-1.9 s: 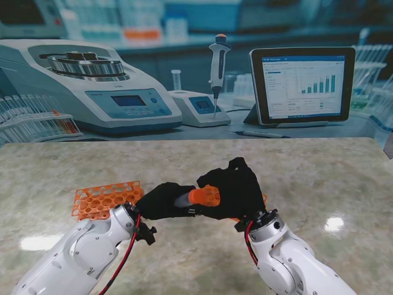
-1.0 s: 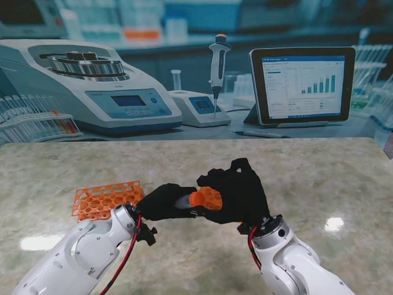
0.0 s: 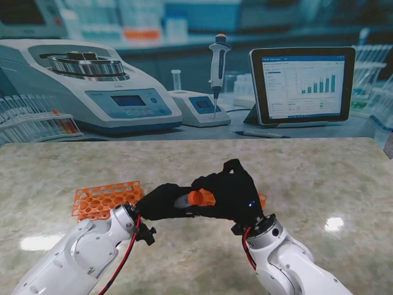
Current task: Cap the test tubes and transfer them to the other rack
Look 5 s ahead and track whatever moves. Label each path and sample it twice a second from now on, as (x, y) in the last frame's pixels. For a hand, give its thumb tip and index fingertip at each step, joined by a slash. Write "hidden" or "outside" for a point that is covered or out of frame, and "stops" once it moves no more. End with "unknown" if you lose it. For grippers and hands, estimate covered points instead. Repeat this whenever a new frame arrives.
right black-gloved robot hand: (187, 211)/(193, 186) (186, 210)/(193, 185) (185, 208)/(193, 184) (184, 207)/(193, 183) (186, 209)/(190, 182) (187, 211)/(186, 188) (188, 212)/(182, 194) (187, 214)/(181, 199) (186, 214)/(178, 202) (186, 214)/(177, 205) (186, 214)/(178, 208)

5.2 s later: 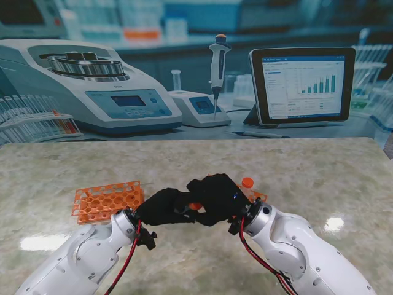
left black-gloved robot hand: (192, 220)/(191, 198) (193, 221)/(191, 198) (194, 221)/(191, 198) (199, 223)/(192, 198) (199, 224)/(192, 199) (196, 222)/(192, 198) (192, 220)/(190, 197) (189, 218)/(188, 196) (188, 216)/(187, 195) (189, 217)/(187, 196) (191, 220)/(188, 196)

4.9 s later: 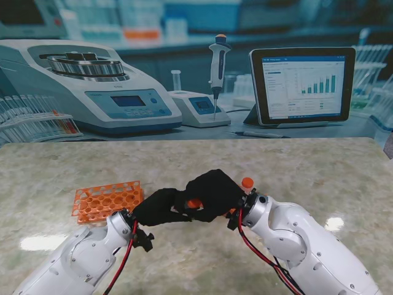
clear test tube with orange cap: (186, 205) (187, 207) (188, 209) (190, 210) (193, 210) (198, 212) (207, 213) (216, 205) (219, 195) (219, 188) (219, 187)
left black-gloved robot hand: (190, 219)/(187, 196) (194, 222)/(192, 195) (196, 225)/(195, 194) (197, 226)/(199, 193) (197, 225)/(202, 193) (193, 219)/(204, 195) (188, 214)/(201, 196) (186, 213)/(196, 196) stops
right black-gloved robot hand: (185, 212)/(179, 210) (186, 214)/(181, 212) (187, 217)/(181, 214) (189, 219)/(183, 216) (193, 220)/(188, 217) (200, 221)/(194, 220) (210, 221)/(204, 220) (217, 212)/(211, 210) (220, 199)/(214, 197) (221, 191)/(215, 189) (221, 189)/(213, 186)

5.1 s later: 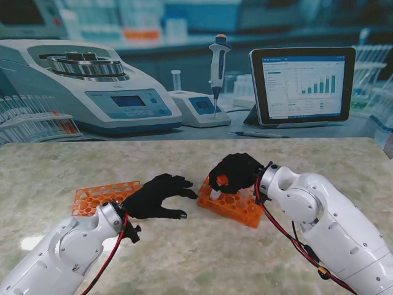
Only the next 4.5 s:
left black-gloved robot hand: (185, 216)/(196, 197) (185, 216)/(196, 198) (185, 216)/(196, 197) (185, 216)/(196, 197) (184, 215)/(195, 197) (184, 214)/(195, 196) (184, 213)/(195, 194) (185, 210)/(196, 188) (185, 207)/(195, 184) (182, 205)/(192, 182)
right black-gloved robot hand: (220, 189)/(213, 186) (220, 190)/(214, 187) (222, 189)/(215, 186) (223, 191)/(215, 189) (222, 191)/(213, 187) (221, 188)/(213, 181) (221, 190)/(214, 180) (222, 203)/(216, 188) (226, 217)/(221, 199) (235, 219)/(230, 200)

